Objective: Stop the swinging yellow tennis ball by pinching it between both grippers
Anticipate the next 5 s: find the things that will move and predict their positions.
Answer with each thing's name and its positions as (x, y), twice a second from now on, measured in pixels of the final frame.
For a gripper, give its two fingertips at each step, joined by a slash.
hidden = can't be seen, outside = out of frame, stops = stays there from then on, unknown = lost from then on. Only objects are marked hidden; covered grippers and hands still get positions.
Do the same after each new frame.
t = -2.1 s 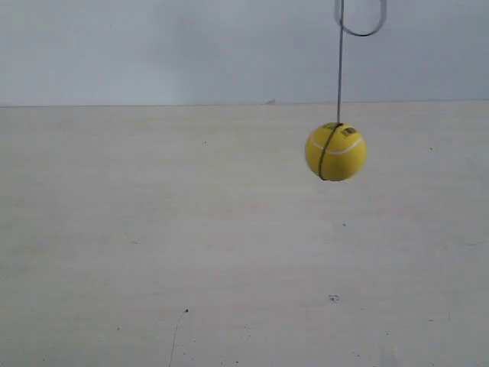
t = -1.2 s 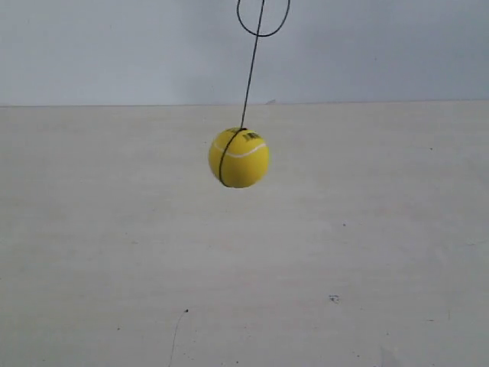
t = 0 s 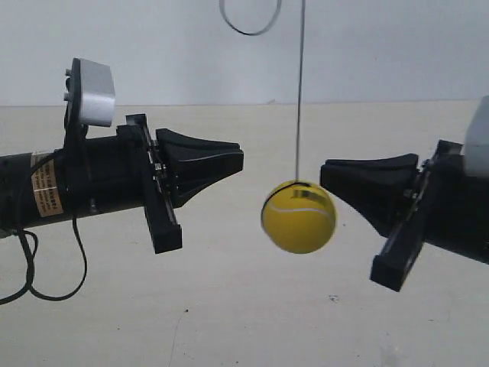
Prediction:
yellow tennis ball: (299, 217) (248, 193) (273, 188) (273, 152) (278, 167) (280, 197) (266, 194) (267, 195) (267, 195) (268, 192) (268, 177)
robot's left gripper: (241, 154)/(242, 157) (242, 159)/(243, 162) (238, 179)/(239, 183) (234, 163)/(236, 166) (234, 140)/(236, 143) (250, 162)/(252, 165) (249, 165)/(251, 168) (240, 174)/(242, 177) (237, 172)/(239, 176) (228, 174)/(229, 177) (224, 174)/(226, 178)
robot's right gripper: (319, 172)/(319, 172) (290, 190)/(290, 190) (294, 192)/(294, 192) (290, 184)/(290, 184) (312, 151)/(312, 151) (296, 175)/(296, 175) (295, 179)/(295, 179) (295, 179)/(295, 179) (295, 180)/(295, 180) (296, 181)/(296, 181) (290, 186)/(290, 186)

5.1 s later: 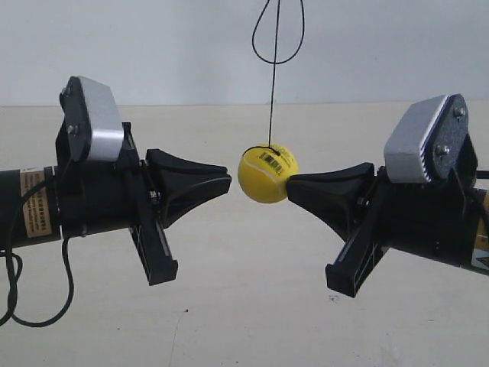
yellow tennis ball: (268, 174) (274, 176) (270, 180) (267, 183) (267, 185) (268, 191) (270, 202) (272, 210) (274, 208) stops
robot's left gripper: (227, 175)/(228, 179) (228, 163)/(230, 167) (235, 173)/(237, 177) (235, 173)/(237, 176) (235, 173)/(237, 176) (237, 174)/(239, 177) (238, 174)/(239, 177) (244, 194)/(245, 198) stops

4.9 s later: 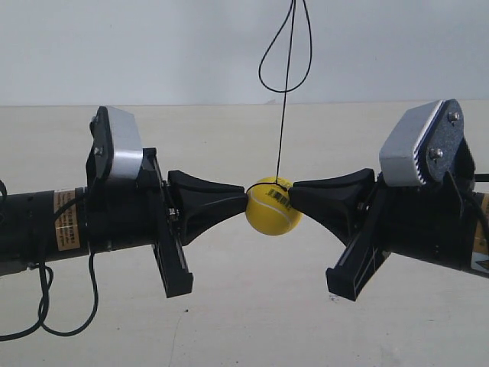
yellow tennis ball: (274, 206) (274, 206) (274, 206) (269, 199) (268, 204) (274, 215) (280, 221) (279, 225) (278, 228) (276, 231) (268, 237)
robot's left gripper: (246, 197)/(247, 200) (246, 197)/(247, 200) (246, 197)/(247, 200) (246, 196)/(247, 200) (228, 172)/(230, 175) (243, 203)/(244, 207) (248, 217)/(249, 221) (247, 215)/(248, 219) (243, 213)/(245, 217) stops
robot's right gripper: (290, 193)/(290, 193) (290, 194)/(290, 194) (290, 194)/(290, 194) (290, 194)/(290, 194) (296, 189)/(296, 189) (296, 191)/(296, 191) (296, 191)/(296, 191) (295, 194)/(295, 194) (294, 200)/(294, 200) (302, 205)/(302, 205) (298, 215)/(298, 215)

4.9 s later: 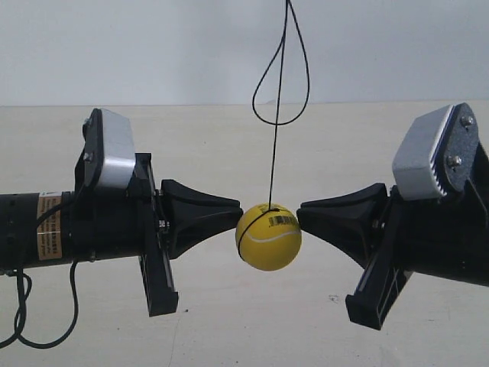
yellow tennis ball: (268, 237) (268, 239) (272, 235) (290, 223) (286, 233) (284, 236) (284, 229) (283, 225) (283, 223) (286, 205) (287, 196)
robot's left gripper: (241, 210)/(242, 214) (241, 211)/(242, 215) (240, 209)/(242, 212) (223, 192)/(225, 195) (243, 214)/(244, 218) (248, 220)/(249, 223) (251, 216)/(253, 220) (251, 216)/(253, 220) (251, 216)/(253, 220) (249, 217)/(250, 221) (246, 200)/(247, 204)
robot's right gripper: (298, 215)/(298, 215) (298, 215)/(298, 215) (300, 216)/(300, 216) (324, 199)/(324, 199) (323, 220)/(323, 220) (316, 226)/(316, 226) (308, 231)/(308, 231) (305, 231)/(305, 231) (305, 231)/(305, 231) (313, 224)/(313, 224) (320, 199)/(320, 199)

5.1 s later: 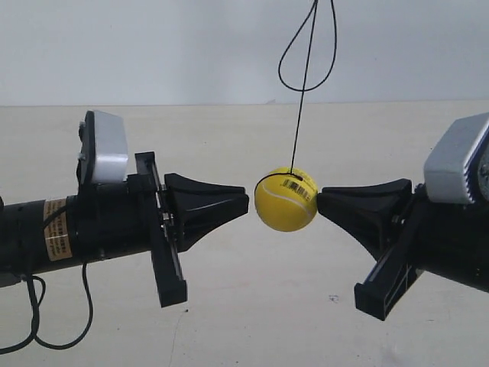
yellow tennis ball: (287, 199) (284, 210) (284, 212) (292, 226) (306, 240) (298, 230) (302, 234) (316, 245) (309, 232) (316, 255) (309, 260)
robot's left gripper: (247, 197)/(249, 200) (250, 200)/(252, 203) (250, 202)/(252, 205) (249, 205)/(250, 208) (249, 206)/(250, 209) (250, 210)/(252, 214) (250, 210)/(252, 214) (252, 216)/(253, 220) (241, 200)/(242, 204) (194, 174)/(196, 179) (107, 170)/(109, 175)
robot's right gripper: (319, 198)/(319, 198) (314, 201)/(314, 201) (316, 204)/(316, 204) (324, 207)/(324, 207) (328, 207)/(328, 207) (328, 207)/(328, 207) (328, 208)/(328, 208) (335, 205)/(335, 205) (403, 173)/(403, 173) (484, 156)/(484, 156) outside

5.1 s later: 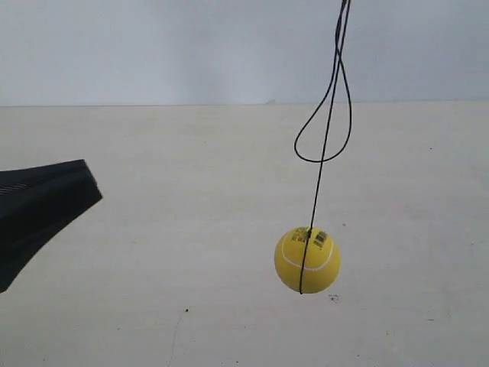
yellow tennis ball: (307, 260) (303, 262) (308, 270) (305, 259) (314, 277) (298, 269) (297, 284) (297, 294) (284, 277) (304, 295) (298, 299)
robot's left gripper: (87, 169)/(90, 174) outside outside outside outside outside outside outside outside stops

